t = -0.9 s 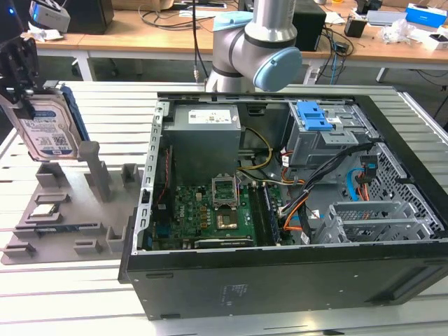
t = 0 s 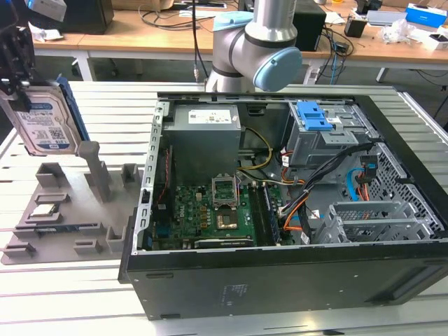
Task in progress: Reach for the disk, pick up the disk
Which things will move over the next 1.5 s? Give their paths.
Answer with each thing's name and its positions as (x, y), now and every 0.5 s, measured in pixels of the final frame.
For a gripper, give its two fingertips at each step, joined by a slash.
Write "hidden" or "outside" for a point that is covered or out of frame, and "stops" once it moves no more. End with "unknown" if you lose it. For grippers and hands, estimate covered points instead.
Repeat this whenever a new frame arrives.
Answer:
hard disk in blue caddy: (46, 117) (44, 113) (42, 108) (40, 104)
black robot gripper: (22, 110)/(26, 104) (19, 106)/(23, 99) (16, 101)/(21, 95) (14, 96)/(18, 90)

